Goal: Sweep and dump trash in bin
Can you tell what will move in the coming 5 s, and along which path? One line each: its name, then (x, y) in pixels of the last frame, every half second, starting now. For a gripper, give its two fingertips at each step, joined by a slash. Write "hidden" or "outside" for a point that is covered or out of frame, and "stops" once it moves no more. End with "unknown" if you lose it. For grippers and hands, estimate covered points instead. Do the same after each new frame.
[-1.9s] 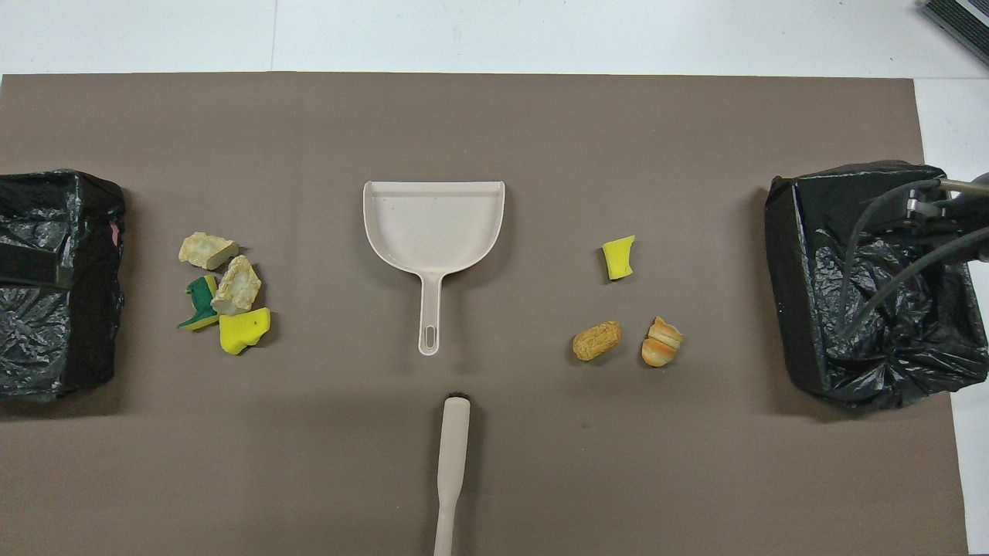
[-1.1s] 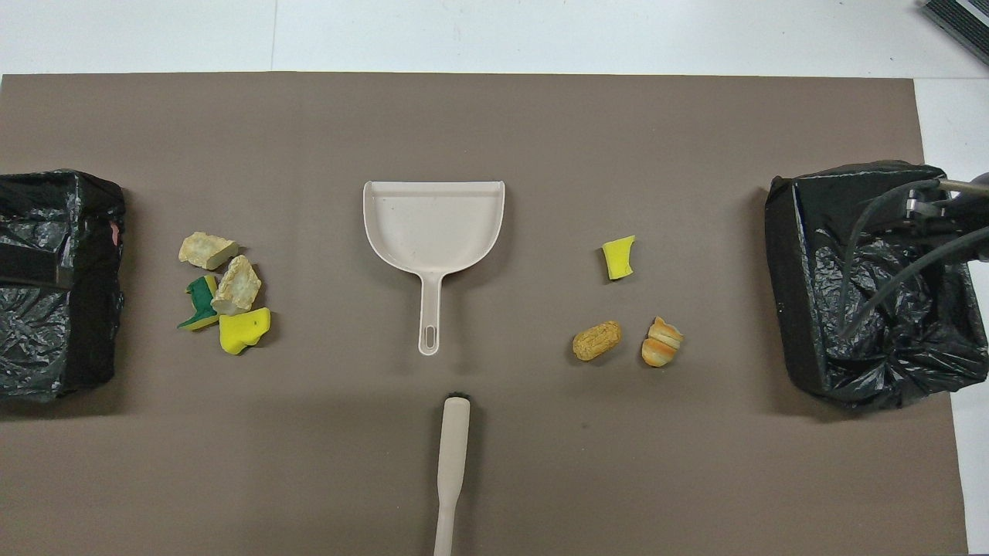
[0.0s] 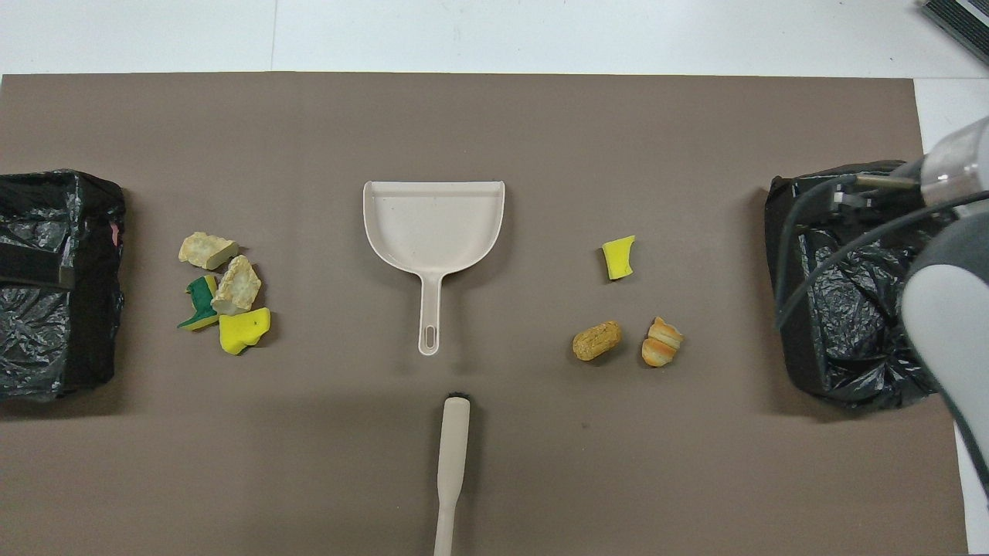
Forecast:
beige dustpan: (434, 255) (434, 255) (434, 255) (434, 255) (434, 253) (433, 251) (460, 210) (478, 196) (490, 240) (501, 261) (499, 264)
robot's left gripper: (58, 278)/outside (102, 302)/(12, 306) (120, 360)/(31, 364) (143, 413)/(57, 415) (143, 413)/(57, 415) (144, 413)/(57, 415) (220, 440)/(140, 430) (369, 499)/(293, 490) (467, 521)/(403, 519) (488, 543)/(429, 540) (467, 538)/(429, 536)
robot's right gripper: (880, 236)/(797, 224) (707, 247)/(633, 240) (568, 273)/(502, 268) (484, 287)/(426, 286) (448, 303)/(407, 305) (440, 299)/(421, 300) (487, 250)/(468, 257) (527, 235)/(514, 250) (551, 242)/(546, 261) (557, 247)/(556, 267) (550, 249)/(550, 269)

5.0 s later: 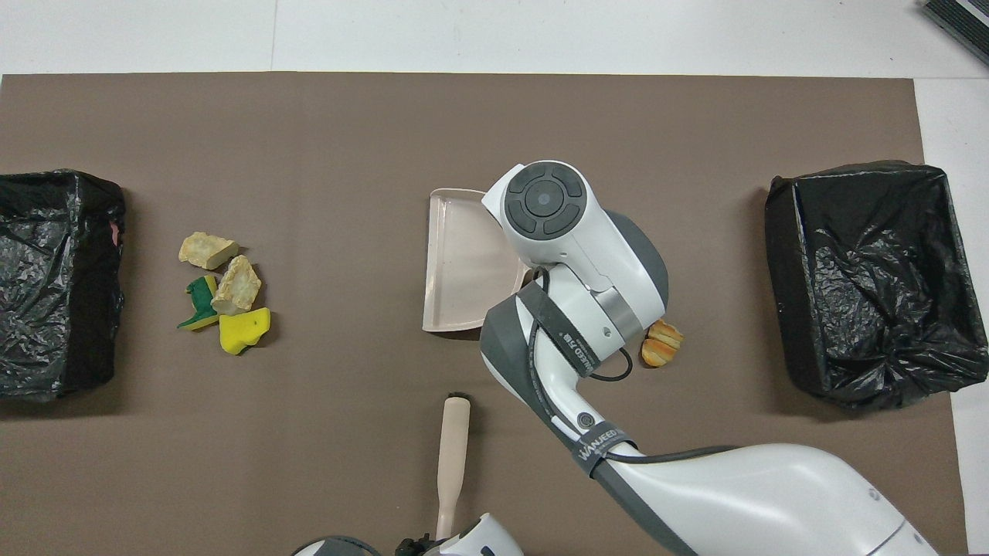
beige dustpan: (499, 264) (492, 268) (485, 272) (478, 273) (470, 282) (467, 292) (465, 295) stops
beige hand brush: (450, 491) (443, 489) (394, 477) (237, 422) (127, 365) (127, 347) (188, 346) (262, 348) (314, 343) (266, 323) (231, 308)
striped bread roll piece: (236, 286) (236, 286) (236, 286) (236, 286) (236, 286) (237, 286) (243, 285) (307, 278) (376, 258) (396, 252) (406, 249)
green and yellow sponge piece: (199, 303) (199, 303) (199, 303) (199, 303) (199, 303) (200, 303) (216, 303) (292, 302) (344, 304) (298, 303) (266, 300)
yellow sponge chunk: (244, 329) (244, 329) (244, 329) (244, 329) (244, 329) (244, 329) (250, 331) (308, 343) (388, 334) (426, 301) (445, 284)
robot's left gripper: (468, 539)/(430, 537) (437, 526)/(421, 524) (370, 518)/(352, 515) (229, 474)/(208, 474) (113, 397)/(94, 399) (151, 380)/(134, 384) (196, 382)/(179, 383) (311, 388)/(296, 390) (383, 382)/(368, 385) (321, 374)/(305, 378) (204, 341)/(185, 344)
robot's right gripper: (551, 249)/(551, 268) (541, 252)/(542, 271) (538, 254)/(539, 274) (529, 251)/(530, 270) (522, 263)/(523, 281) (521, 275)/(523, 294) stops

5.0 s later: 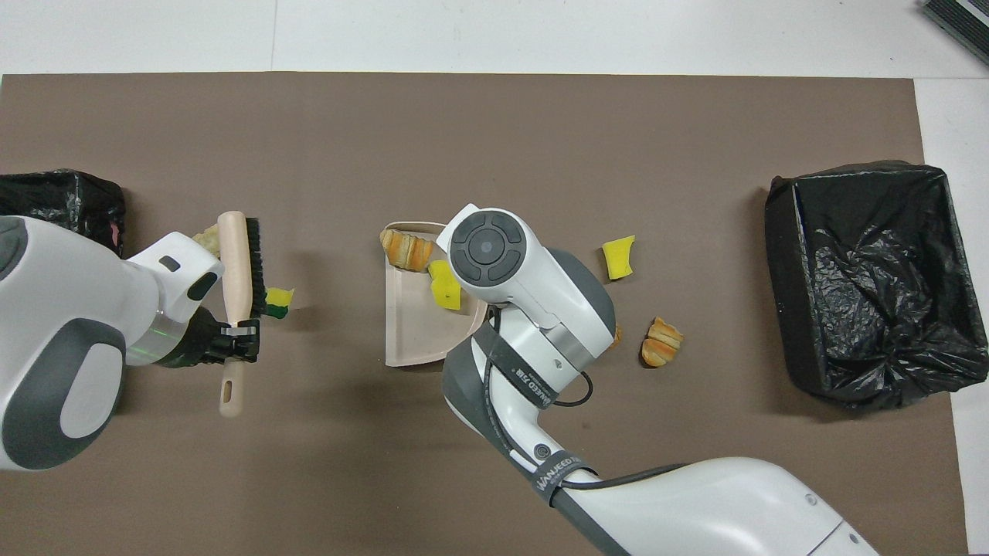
beige hand brush: (236, 310) (135, 269) (212, 235) (203, 226) (164, 252) (172, 274) (257, 270) (347, 308) (365, 320) (344, 322) (319, 322)
small striped bread piece: (212, 242) (212, 242) hidden (212, 242) (212, 242) (212, 238) (288, 236) (370, 268) (397, 279) (402, 279) (411, 273)
striped bread roll piece: (406, 249) (406, 249) (406, 249) (406, 249) (406, 249) (406, 249) (406, 249) (406, 249) (415, 244) (422, 240) (433, 232)
green and yellow sponge piece: (270, 303) (192, 261) (204, 241) (263, 245) (291, 247) (291, 247) (317, 262) (394, 328) (415, 328) (417, 325) (426, 319)
yellow sponge chunk: (445, 284) (445, 284) (445, 284) (445, 284) (445, 284) (445, 284) (445, 284) (445, 284) (451, 283) (453, 281) (462, 274)
robot's left gripper: (211, 344)/(193, 347) (158, 298)/(141, 301) (236, 271)/(221, 276) (265, 263)/(250, 270) (141, 286)/(123, 291) (172, 312)/(156, 311) (252, 307)/(237, 306) (352, 345)/(337, 345) (389, 354)/(375, 358) (359, 359)/(344, 363) (319, 358)/(302, 360)

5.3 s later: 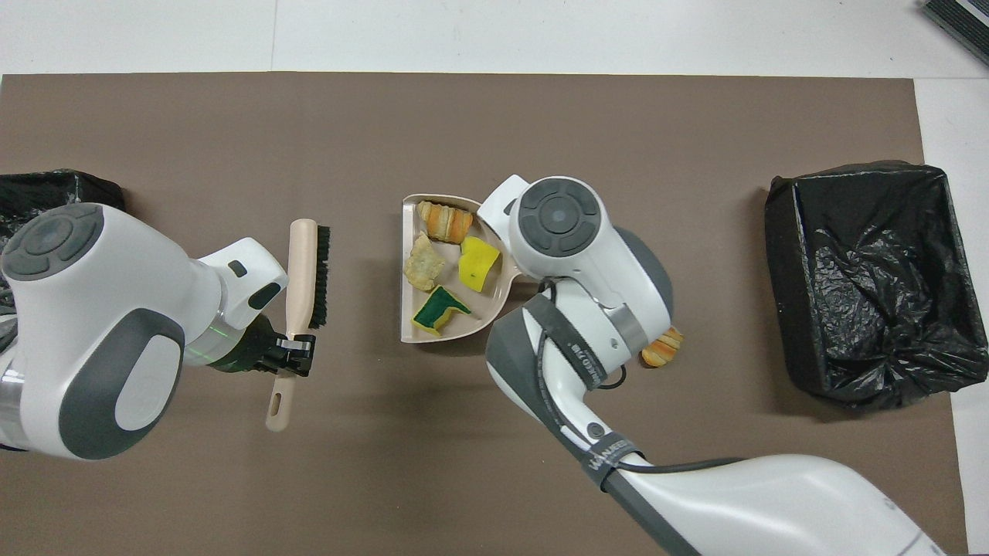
beige dustpan: (477, 270) (655, 255) (869, 256) (921, 261) (954, 263) (951, 258) (957, 245) (961, 227) (880, 188) (715, 161) (569, 163)
beige hand brush: (297, 321) (395, 398) (429, 426) stops
small striped bread piece: (423, 263) (602, 249) (818, 247) (879, 253) (881, 255) (833, 256) stops
striped bread roll piece: (445, 221) (619, 203) (838, 201) (900, 207) (925, 217) (878, 232) (855, 242) stops
green and yellow sponge piece: (440, 310) (619, 304) (834, 306) (896, 309) (924, 309) (889, 307) (874, 307) (873, 307) (869, 307) (857, 307) (851, 307)
yellow sponge chunk: (477, 263) (660, 250) (875, 255) (937, 257) (961, 264) (914, 261) (893, 254) (895, 255) hidden hidden (901, 255)
robot's left gripper: (305, 373)/(288, 373) (405, 437)/(387, 437) (440, 463)/(423, 463) (438, 463)/(422, 463) (445, 457)/(419, 459) (431, 419)/(373, 425) (330, 350)/(270, 351) (219, 315)/(154, 307) (119, 265)/(43, 257) (104, 219)/(24, 208) (96, 255)/(16, 239)
robot's right gripper: (569, 245)/(570, 265) (749, 237)/(751, 260) (982, 247)/(983, 271) outside outside outside outside outside outside (747, 198)/(728, 215) (572, 224)/(551, 229)

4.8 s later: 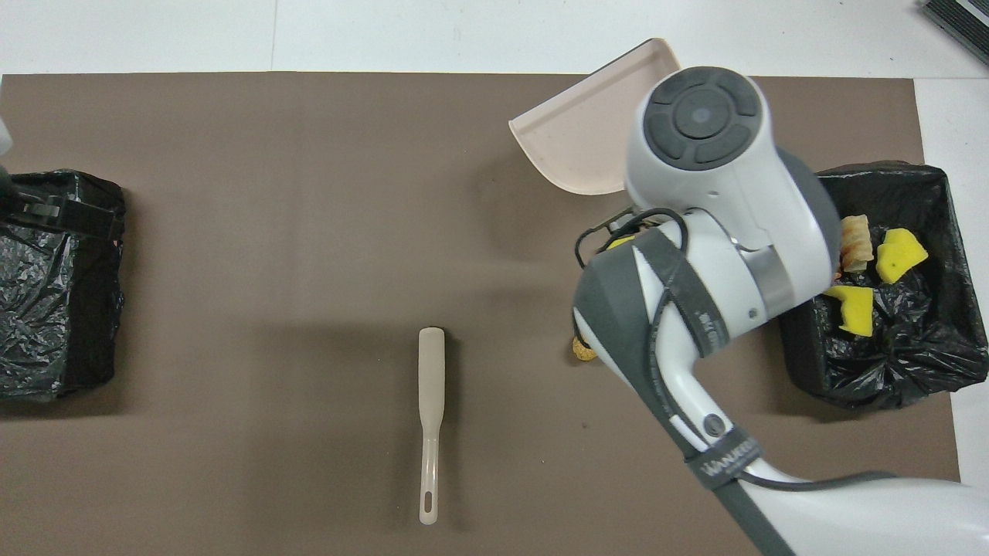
beige dustpan: (630, 148) (503, 179) (437, 214) (433, 220) stops
robot's left gripper: (106, 230)/(27, 217) (66, 280)/outside (46, 267)/outside (62, 237)/outside (93, 231)/(11, 226) (95, 242)/(13, 236) (117, 250)/(37, 244) (123, 251)/(43, 244) (138, 244)/(59, 235) (153, 246)/(76, 236) (150, 255)/(72, 244)
robot's right gripper: (650, 208)/(628, 218) (513, 239)/(493, 241) (445, 267)/(426, 268) (440, 266)/(421, 267) (443, 253)/(396, 254) (463, 316)/(403, 313) (486, 409)/(417, 407) (464, 469)/(399, 469) (454, 478)/(392, 479) (452, 482)/(396, 484) (438, 482)/(419, 482)

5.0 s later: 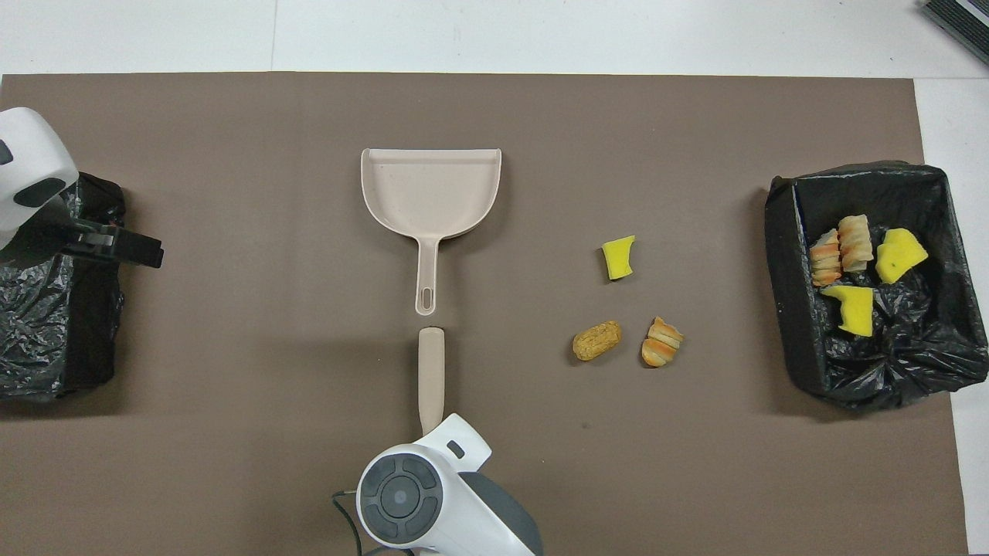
beige dustpan: (431, 222) (431, 222) (431, 222) (431, 222) (431, 222) (431, 222) (431, 222) (429, 222) (418, 215) (331, 187) (315, 205)
beige hand brush: (431, 423) (434, 417) (525, 408) (600, 421) (629, 414) (640, 368) (617, 295) (634, 249) (643, 230) (672, 235) (671, 242)
small yellow sponge scrap: (618, 256) (618, 256) (618, 256) (618, 256) (618, 256) (617, 254) (606, 235) (589, 216) stops
golden brown nugget: (596, 340) (596, 340) (596, 340) (604, 343) (629, 356) (612, 366) hidden hidden (607, 368) stops
orange-striped croissant piece: (661, 341) (661, 341) (661, 341) (661, 341) (660, 337) (654, 320) (631, 251) (615, 226) (615, 235) stops
robot's left gripper: (150, 255)/(72, 244) (150, 255)/(72, 244) (156, 241)/(77, 230) (243, 219)/(170, 211) (423, 256)/(363, 250) (446, 279)/(388, 274) (447, 283)/(390, 278) (432, 276)/(406, 275) (409, 272)/(390, 269) (297, 254)/(276, 249) (236, 284)/(223, 266)
robot's right gripper: (439, 482)/(418, 482) (434, 476)/(417, 474) (507, 477)/(489, 471) (596, 477)/(580, 467) (623, 467)/(608, 456) (613, 422)/(599, 412) (585, 339)/(572, 329) (591, 310)/(575, 303) (648, 281)/(631, 280) (690, 279)/(674, 281) (685, 282)/(670, 287)

